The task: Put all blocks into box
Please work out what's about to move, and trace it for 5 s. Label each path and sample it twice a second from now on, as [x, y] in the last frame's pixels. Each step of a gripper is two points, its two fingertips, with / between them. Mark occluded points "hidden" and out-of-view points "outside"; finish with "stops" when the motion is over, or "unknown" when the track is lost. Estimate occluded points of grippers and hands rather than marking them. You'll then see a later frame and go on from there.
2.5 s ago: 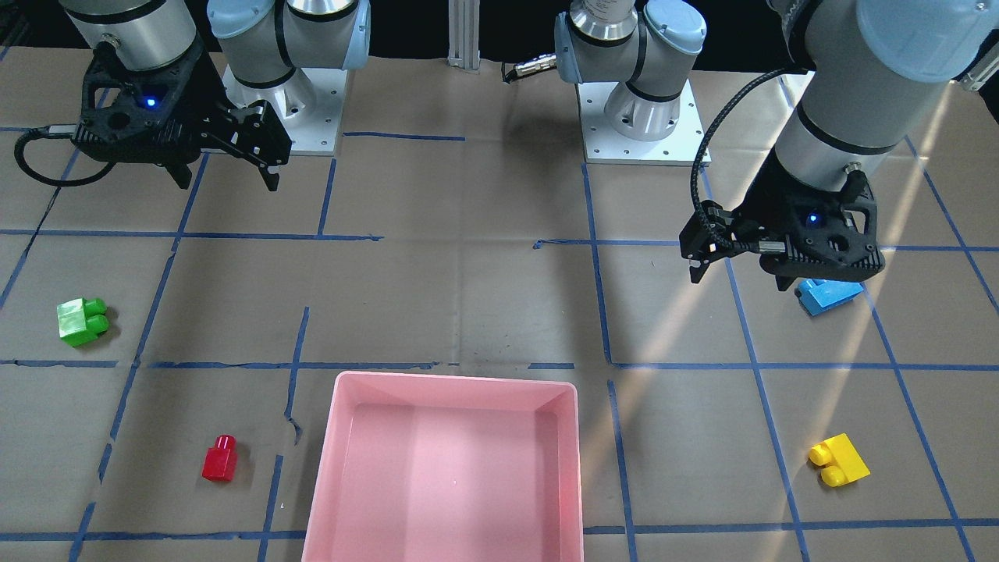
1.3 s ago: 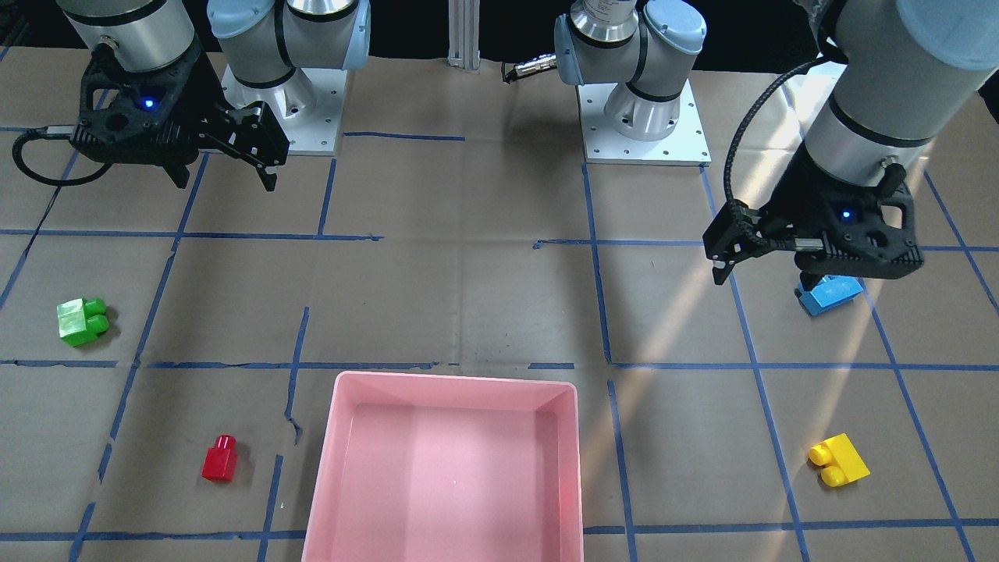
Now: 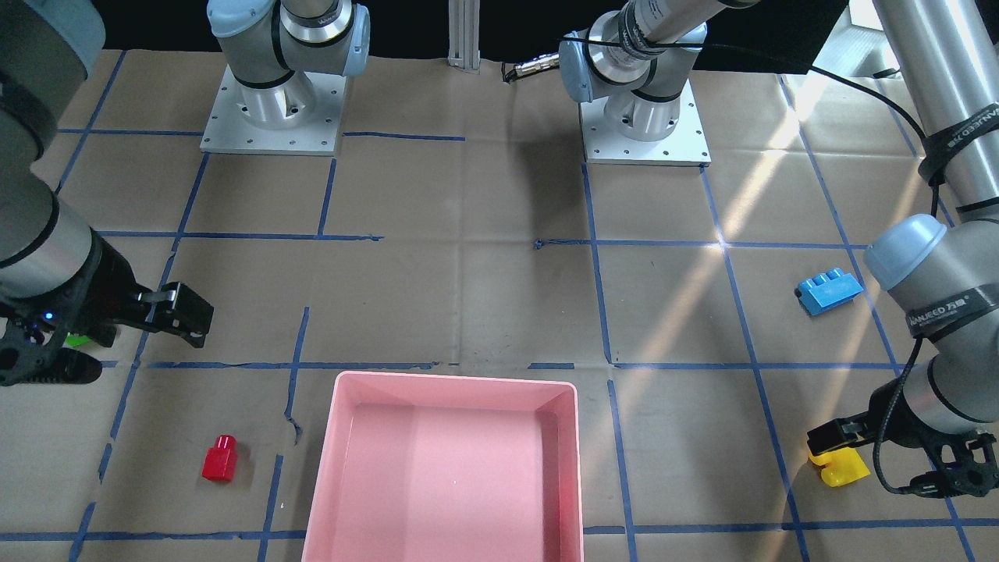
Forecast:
red block: [220, 459] [220, 459] [220, 459] [220, 459] [216, 460] [211, 462] [205, 464] [179, 437] [172, 396] [179, 372] [198, 364]
yellow block: [838, 461] [838, 461] [838, 461] [842, 461] [778, 458] [677, 454] [576, 450] [512, 451] [507, 459] stops
robot's left gripper: [869, 437]/[812, 448] [862, 454]/[809, 465] [854, 458]/[806, 468] [845, 458]/[812, 465] [847, 460]/[810, 465] [735, 484]/[690, 478] [596, 468]/[553, 453] [531, 460]/[491, 445] [525, 465]/[486, 456] [537, 464]/[476, 452] [580, 427]/[510, 416]
robot's right gripper: [202, 339]/[119, 338] [199, 403]/[122, 405] [227, 441]/[159, 443] [241, 457]/[177, 458] [243, 463]/[181, 464] [234, 466]/[197, 466] [222, 468]/[198, 468] [200, 444]/[173, 444] [188, 381]/[159, 381] [201, 367]/[172, 367] [208, 368]/[179, 368]

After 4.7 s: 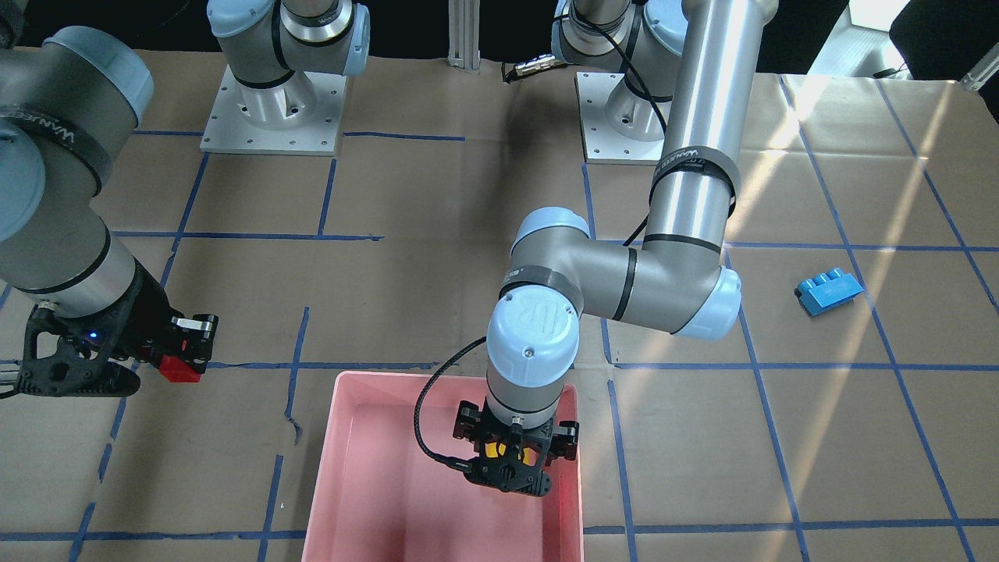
red block: [181, 362] [210, 364] [290, 381] [395, 405] [397, 417] [396, 428] stops
blue block: [829, 292] [829, 292] [829, 292] [829, 292] [829, 292] [829, 292] [829, 292] [830, 290] [832, 289] [844, 303] [831, 340]
robot's left gripper: [544, 457]/[480, 445] [637, 402]/[564, 395] [795, 354]/[722, 342] [883, 316]/[820, 286] [878, 294]/[833, 256] [852, 292]/[812, 258] [847, 303]/[808, 270] [845, 301]/[809, 270] [838, 299]/[812, 276] [855, 306]/[827, 283] [862, 348]/[830, 317]
robot's right gripper: [204, 367]/[175, 367] [223, 369]/[194, 369] [319, 379]/[292, 377] [406, 406]/[381, 403] [415, 424]/[392, 422] [414, 431]/[391, 429] [423, 441]/[378, 436] [407, 431]/[340, 423] [276, 413]/[199, 409] [110, 353]/[31, 364] [58, 270]/outside

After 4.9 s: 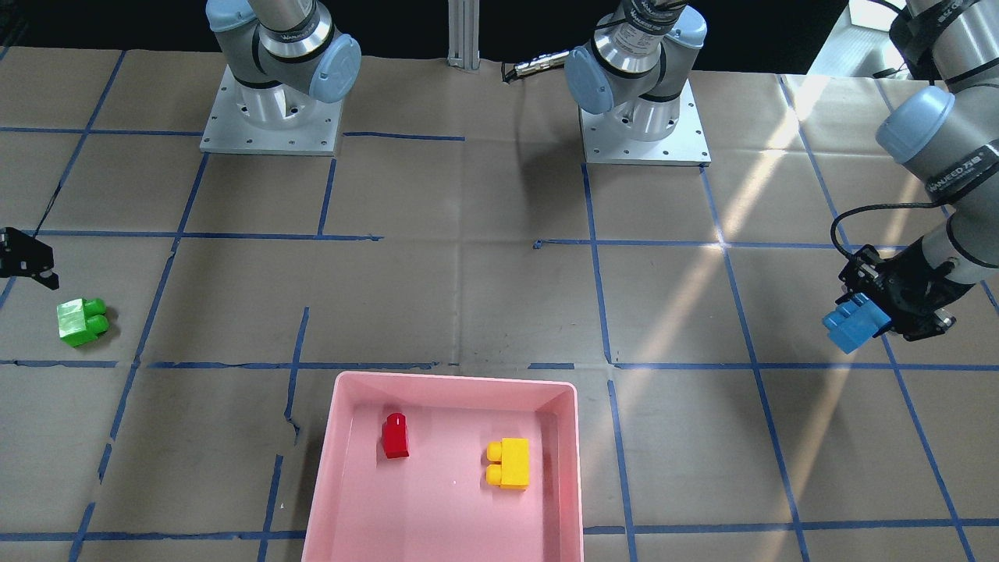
green block: [83, 322] [83, 322] [83, 322] [83, 322] [83, 322] [83, 322] [79, 324] [68, 325] [61, 332] [68, 352] [74, 372]
blue block: [859, 320] [752, 399] [655, 457] [579, 470] [504, 482] [466, 494] [454, 503] stops
robot's left gripper: [867, 334]/[836, 305] [805, 401]/[769, 367] [658, 476]/[625, 437] [552, 500]/[528, 458] [502, 499]/[484, 459] [496, 493]/[478, 453] [529, 492]/[498, 431] [608, 422]/[564, 360] [677, 337]/[620, 280] [718, 256]/[644, 229] [706, 198]/[632, 192]
robot's right gripper: [58, 285]/outside [76, 260]/[14, 288] [86, 291]/[22, 315] [97, 303]/[36, 327] [110, 306]/[52, 330] [114, 308]/[59, 331] [112, 311]/[65, 331] [107, 315]/[69, 330] [76, 320]/[32, 334] [49, 330]/outside [107, 360]/[50, 373]

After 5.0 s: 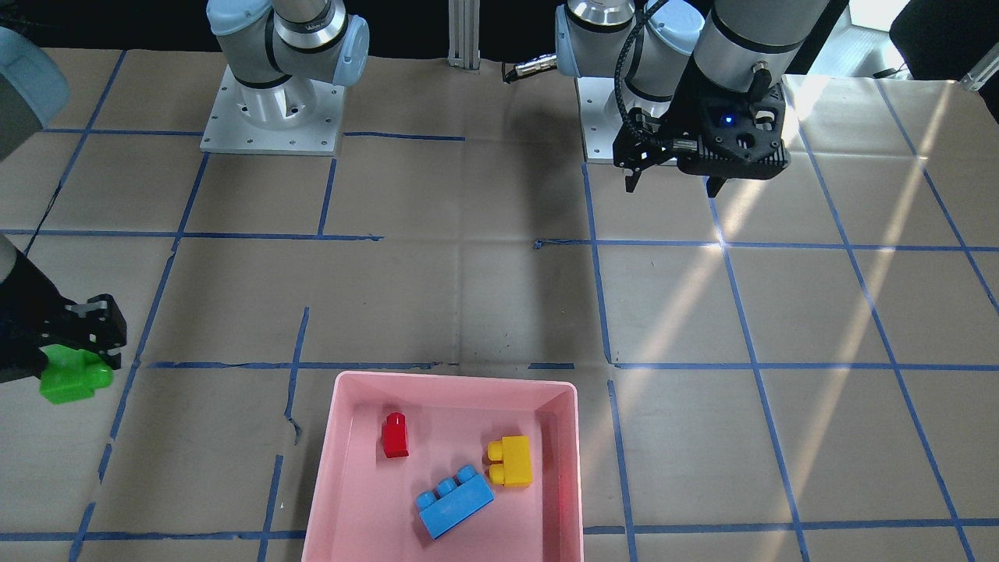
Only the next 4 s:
green block: [75, 373] [184, 419] [293, 465] [372, 498] [384, 503] stops
robot's right gripper: [116, 364]/[59, 378] [253, 418]/[197, 430] [372, 467]/[321, 474] [399, 492]/[354, 491] [410, 495]/[367, 493] [420, 494]/[360, 492] [412, 482]/[342, 480] [342, 420]/[262, 417] [258, 302]/[174, 302]

